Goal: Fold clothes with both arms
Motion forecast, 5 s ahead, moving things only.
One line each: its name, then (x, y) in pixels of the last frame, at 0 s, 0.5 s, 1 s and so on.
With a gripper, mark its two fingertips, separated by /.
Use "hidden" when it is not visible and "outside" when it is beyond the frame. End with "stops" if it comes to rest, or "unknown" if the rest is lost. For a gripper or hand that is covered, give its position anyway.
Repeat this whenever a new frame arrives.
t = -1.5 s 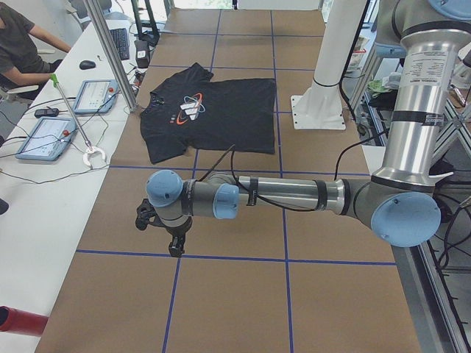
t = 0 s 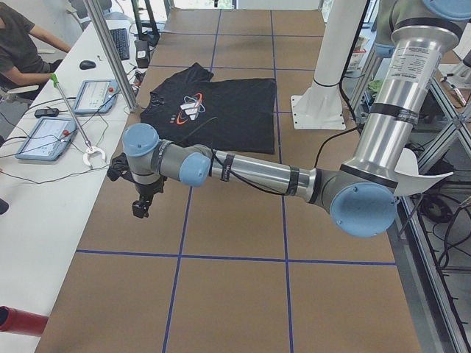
robot's left gripper: (146, 214)/(160, 193) (143, 213)/(158, 192) (141, 207)/(154, 186) (144, 201)/(156, 180) (144, 199)/(155, 178) (144, 198)/(155, 178) (145, 198)/(156, 178) (145, 199)/(156, 178) (145, 198)/(156, 177) (144, 197)/(155, 177) (142, 194)/(153, 174)
robot's right gripper: (216, 6)/outside (207, 21)/(206, 14) (197, 38)/(196, 31) (194, 51)/(193, 44) (194, 61)/(193, 54) (195, 64)/(194, 57) (196, 65)/(195, 59) (197, 66)/(196, 61) (197, 66)/(197, 62) (198, 65)/(197, 65) (191, 62)/(191, 62)

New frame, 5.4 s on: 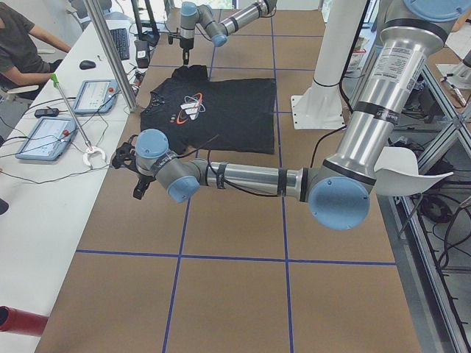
robot's left gripper: (142, 193)/(153, 173) (142, 195)/(153, 174) (143, 195)/(154, 174) (142, 190)/(152, 169) (146, 161)/(154, 143) (147, 154)/(152, 137) (151, 157)/(156, 143) (150, 165)/(155, 151) stops
robot's right gripper: (186, 68)/(186, 68) (184, 82)/(184, 82) (183, 85)/(183, 85) (179, 86)/(179, 81) (174, 77)/(175, 69) (173, 73)/(175, 66) stops

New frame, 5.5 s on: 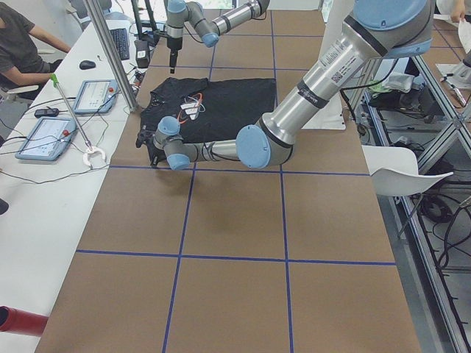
robot's left gripper: (153, 163)/(156, 154) (153, 162)/(155, 156) (154, 158)/(154, 157) (153, 148)/(153, 147) (164, 122)/(164, 122) (175, 110)/(175, 110) (171, 113)/(171, 113) (171, 108)/(171, 107) (171, 105)/(171, 105) (171, 103)/(171, 103) (173, 100)/(173, 86)

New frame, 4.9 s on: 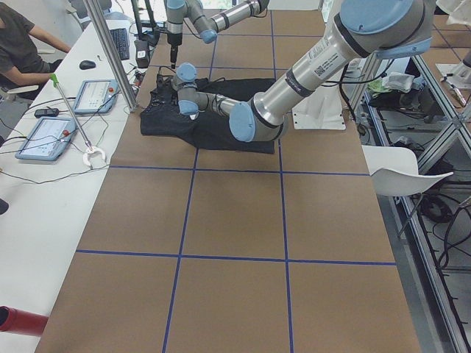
robot's left gripper: (172, 102)/(172, 92) (181, 101)/(181, 84) (194, 115)/(194, 97) (210, 139)/(210, 120) (221, 147)/(220, 128) (221, 145)/(221, 125) (229, 146)/(228, 126) stops
robot's right gripper: (174, 67)/(175, 61) (181, 66)/(182, 61) (196, 62)/(199, 58) (212, 57)/(216, 55) (233, 64)/(236, 60) (252, 70)/(253, 65) (262, 74)/(262, 69) (269, 77)/(270, 71) (273, 78)/(273, 73) stops

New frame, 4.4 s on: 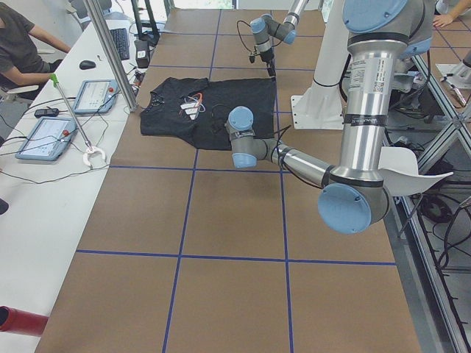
robot's left gripper: (230, 144)/(230, 124) (230, 144)/(230, 124) (230, 144)/(229, 124) (229, 144)/(229, 125) (229, 144)/(229, 125) (238, 148)/(237, 129) (256, 150)/(255, 132) (268, 152)/(266, 135) (270, 153)/(268, 135) stops
robot's right gripper: (275, 79)/(275, 75) (276, 80)/(276, 76) (274, 78)/(274, 78) (273, 77)/(273, 76) (272, 74)/(272, 74) (270, 71)/(270, 71) (267, 68)/(267, 68) stops

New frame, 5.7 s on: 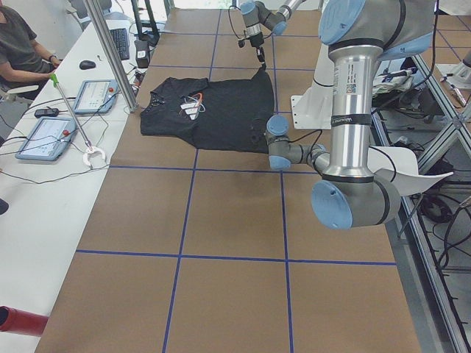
black printed T-shirt: (212, 113) (212, 113) (212, 113) (212, 113) (212, 112) (212, 112) (213, 111) (216, 109) (225, 108) (235, 107) (244, 105)
robot's left gripper: (270, 151)/(269, 138) (271, 152)/(269, 139) (271, 152)/(270, 139) (271, 152)/(270, 139) (271, 152)/(270, 139) (271, 149)/(270, 141) (270, 142)/(270, 142) (278, 128)/(278, 128) (286, 118)/(286, 117) (295, 110)/(295, 110) (304, 106)/(304, 105)
robot's right gripper: (265, 67)/(265, 67) (265, 67)/(265, 67) (265, 67)/(265, 67) (265, 67)/(265, 67) (265, 67)/(265, 67) (265, 67)/(265, 67) (265, 66)/(265, 66) (266, 60)/(266, 60) (277, 50)/(277, 50) (284, 45)/(284, 45) (288, 43)/(288, 43)

